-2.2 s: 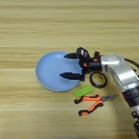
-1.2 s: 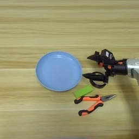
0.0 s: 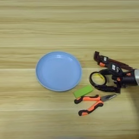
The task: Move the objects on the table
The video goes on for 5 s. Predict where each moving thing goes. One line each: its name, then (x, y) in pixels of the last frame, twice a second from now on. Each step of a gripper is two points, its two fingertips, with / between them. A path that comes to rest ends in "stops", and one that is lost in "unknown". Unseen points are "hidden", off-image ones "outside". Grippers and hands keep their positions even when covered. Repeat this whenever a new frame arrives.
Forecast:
black tape roll: (98, 80) (87, 74) (77, 68) (69, 69) (64, 73) (59, 78) stops
black robot gripper: (98, 72)/(95, 87) (88, 66)/(84, 82) (77, 60)/(74, 76) (70, 60)/(66, 77) (64, 65)/(61, 82) (59, 69)/(56, 87) (66, 61)/(62, 80) (73, 54)/(69, 74) (82, 52)/(77, 70) (92, 51)/(85, 66) (99, 51)/(90, 64)

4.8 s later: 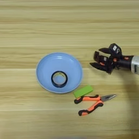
hex key set: (111, 62) (111, 62) (111, 62) (111, 62) (111, 62) (111, 62) (111, 62) (112, 62) (108, 60) (98, 58) (85, 59)
black robot gripper: (98, 50)/(89, 63) (101, 52)/(92, 65) (104, 53)/(94, 66) (105, 55)/(95, 67) (104, 55)/(95, 67) (104, 55)/(95, 67) (103, 56)/(95, 67) (103, 58)/(96, 67) (98, 56)/(93, 66) (87, 53)/(82, 65) (74, 53)/(70, 67)

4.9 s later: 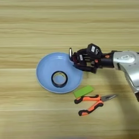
hex key set: (88, 58) (76, 63) (65, 64) (66, 67) (67, 69) (68, 69) (68, 70) stops
black robot gripper: (77, 52)/(73, 66) (63, 57)/(60, 72) (53, 59)/(52, 76) (55, 63)/(54, 79) (57, 65)/(56, 80) (58, 65)/(57, 81) (57, 63)/(57, 81) (57, 61)/(57, 82) (60, 58)/(60, 81) (73, 54)/(73, 77) (85, 64)/(84, 86)

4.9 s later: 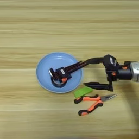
orange and black pliers: (94, 103) (94, 103) (94, 103) (94, 103) (94, 103) (94, 104) (94, 103) (91, 96) (85, 81) (79, 66) (71, 56)
green block: (83, 92) (83, 92) (83, 92) (83, 92) (83, 92) (83, 92) (83, 91) (82, 90) (82, 89) (81, 87) (81, 86)
black robot gripper: (84, 62)/(83, 84) (88, 71)/(88, 94) (89, 79)/(92, 105) (89, 88)/(94, 116) (87, 94)/(94, 121) (85, 96)/(92, 121) (84, 96)/(89, 117) (84, 89)/(86, 106) (82, 74)/(82, 90) (79, 59)/(77, 73) (73, 50)/(69, 63)

